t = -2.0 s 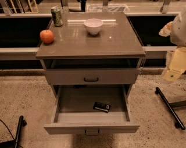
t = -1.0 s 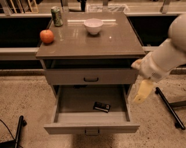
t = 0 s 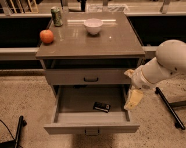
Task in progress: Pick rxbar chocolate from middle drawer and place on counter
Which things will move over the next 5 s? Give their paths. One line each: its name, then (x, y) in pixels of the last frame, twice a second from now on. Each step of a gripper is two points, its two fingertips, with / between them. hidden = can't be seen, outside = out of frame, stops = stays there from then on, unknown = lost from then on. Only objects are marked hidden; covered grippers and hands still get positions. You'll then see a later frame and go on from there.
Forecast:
robot gripper with yellow fingers: (125, 73)/(125, 108) (120, 78)/(120, 111) (115, 82)/(114, 114) (111, 86)/(110, 115) (109, 85)/(107, 112) (107, 87)/(104, 111) (105, 92)/(101, 114) (102, 95)/(99, 115) (101, 99)/(99, 112) (99, 101)/(99, 109) (99, 101)/(99, 109)

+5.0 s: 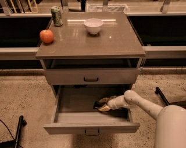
black rxbar chocolate bar: (102, 106) (97, 102) (92, 98) (91, 94) (95, 85) (100, 79) (100, 68) (99, 54) (101, 39) (111, 40) (114, 39)
robot gripper with yellow fingers: (99, 101)/(99, 109) (94, 98)/(93, 106) (88, 93)/(88, 102) (86, 89)/(87, 98) (90, 80)/(91, 90) (94, 74)/(95, 84) (94, 63)/(94, 73) (92, 48)/(93, 58) (97, 32)/(96, 43) (109, 32)/(106, 41) (113, 32)/(109, 40)

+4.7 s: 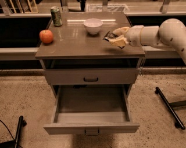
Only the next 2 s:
black rxbar chocolate bar: (114, 40) (114, 39) (114, 38) (113, 41) (111, 43)
robot gripper with yellow fingers: (113, 32)/(109, 40) (112, 32)/(109, 40) (112, 32)/(108, 39) (116, 27)/(109, 44) (120, 23)/(109, 49)

